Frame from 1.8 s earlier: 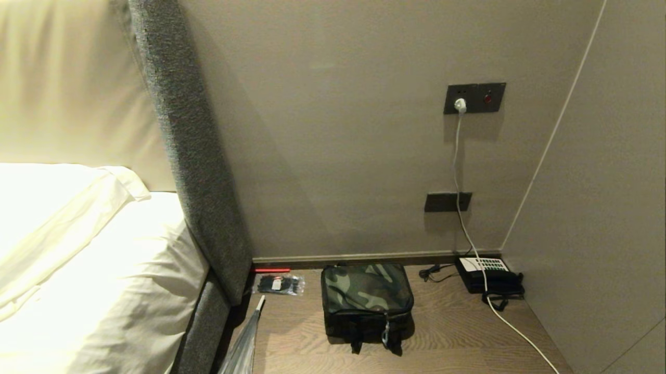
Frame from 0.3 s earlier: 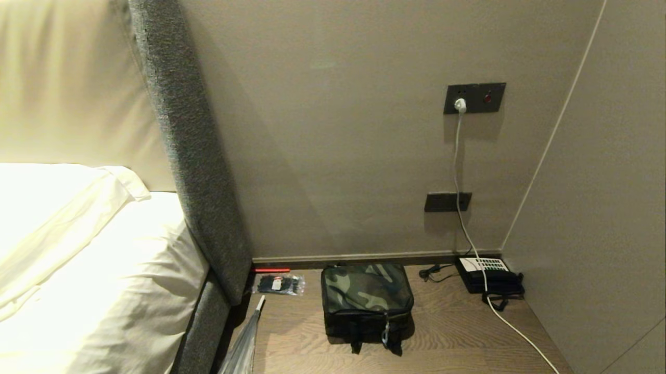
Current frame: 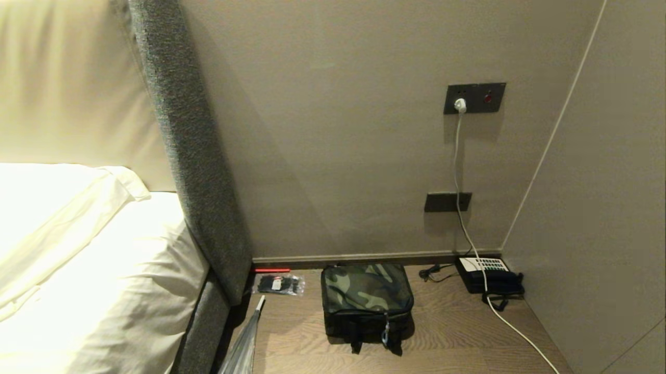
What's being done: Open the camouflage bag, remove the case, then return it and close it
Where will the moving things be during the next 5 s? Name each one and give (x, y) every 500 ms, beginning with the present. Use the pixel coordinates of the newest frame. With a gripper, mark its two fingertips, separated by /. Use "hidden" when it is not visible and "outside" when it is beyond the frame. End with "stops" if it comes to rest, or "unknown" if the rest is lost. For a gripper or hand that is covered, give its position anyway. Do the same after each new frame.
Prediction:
camouflage bag: (367, 303) (367, 303) (367, 296) (367, 282) (368, 266) (369, 251) (370, 236) (372, 221) (375, 206) (378, 192) (380, 180)
blue loop zipper pull: (386, 332) (386, 332) (386, 326) (386, 313) (387, 298) (388, 285) (389, 273) (390, 260) (394, 248) (398, 237) (401, 228)

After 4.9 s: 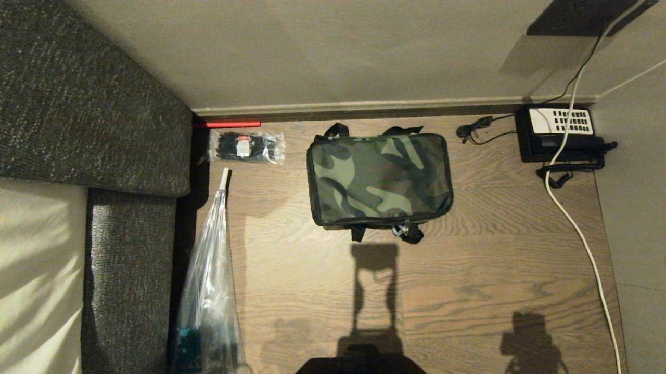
robot's right gripper: outside outside outside outside (544, 255)/(545, 255) (442, 241)/(443, 241) (407, 257)/(424, 256) (388, 242)/(418, 237) (389, 237)/(424, 233) stops

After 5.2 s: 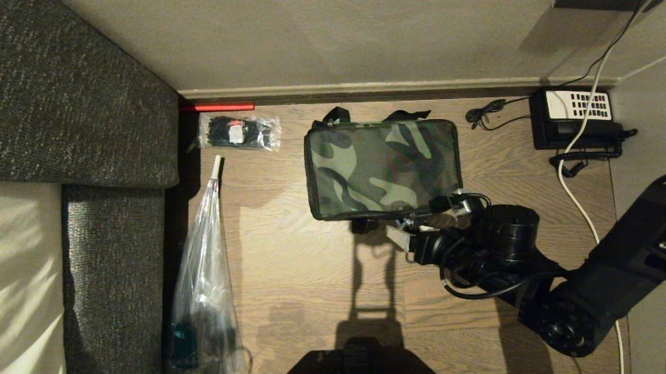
blue loop zipper pull: (405, 222) (405, 222) (405, 222) (405, 222) (397, 223) (402, 225) (409, 228) (417, 227) (426, 226) (435, 226) (441, 229)
robot's right gripper: (385, 231)/(421, 228) (380, 226)/(416, 223) (379, 222)/(415, 219) (388, 226)/(412, 222) (401, 226)/(402, 225) (414, 228)/(415, 228) (431, 227)/(432, 227) (447, 226)/(448, 226) (461, 224)/(462, 224) (470, 222)/(471, 222) (475, 222)/(476, 222)

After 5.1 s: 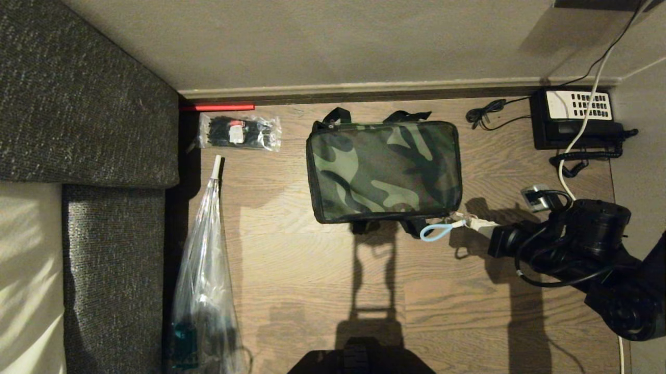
blue loop zipper pull: (442, 230) (449, 227) (450, 226) (447, 231) (445, 235) (445, 237) (451, 231) (457, 225) (463, 219) (467, 220) (460, 223)
robot's right gripper: (476, 222)/(477, 222) (483, 219)/(484, 219) (482, 218)/(483, 218) (476, 231)/(477, 231) (467, 234)/(468, 234) (471, 230)/(471, 230) (481, 219)/(482, 218) (486, 216)/(487, 216) (489, 212)/(489, 212) (495, 210)/(496, 210) (491, 227)/(492, 227)

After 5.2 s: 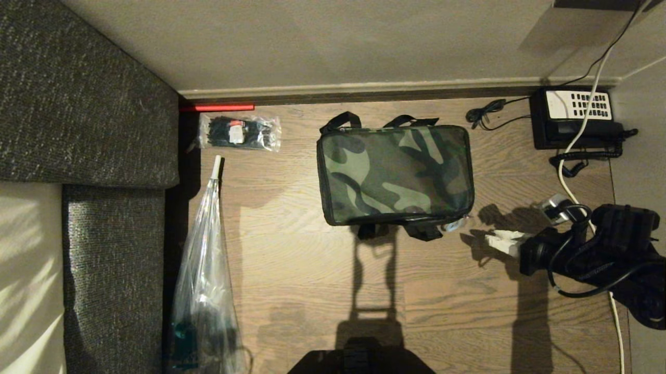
blue loop zipper pull: (456, 224) (453, 222) (454, 220) (454, 220) (454, 220) (455, 220) (460, 218) (471, 211) (477, 204) (481, 198) (484, 188)
robot's right gripper: (487, 240)/(495, 234) (477, 258)/(494, 241) (467, 239)/(489, 218) (451, 229)/(474, 206) (452, 225)/(466, 211) (457, 224)/(458, 223) (463, 220)/(464, 219) (480, 212)/(481, 211) (487, 205)/(488, 204) (492, 194)/(493, 194) (495, 185)/(496, 184)

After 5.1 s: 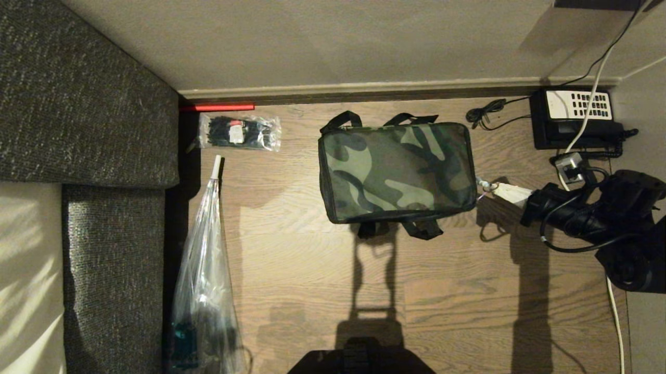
blue loop zipper pull: (484, 187) (483, 186) (487, 182) (484, 172) (479, 160) (475, 143) (470, 131) (466, 126) (463, 121) (462, 121) (469, 133)
robot's right gripper: (496, 184)/(496, 184) (493, 180)/(494, 180) (490, 166)/(490, 166) (483, 159)/(483, 160) (481, 140)/(481, 140) (478, 121)/(478, 121) (471, 113)/(471, 114) (469, 102)/(469, 103) (466, 107)/(469, 115) (488, 137)/(501, 143) (503, 151)/(517, 162)

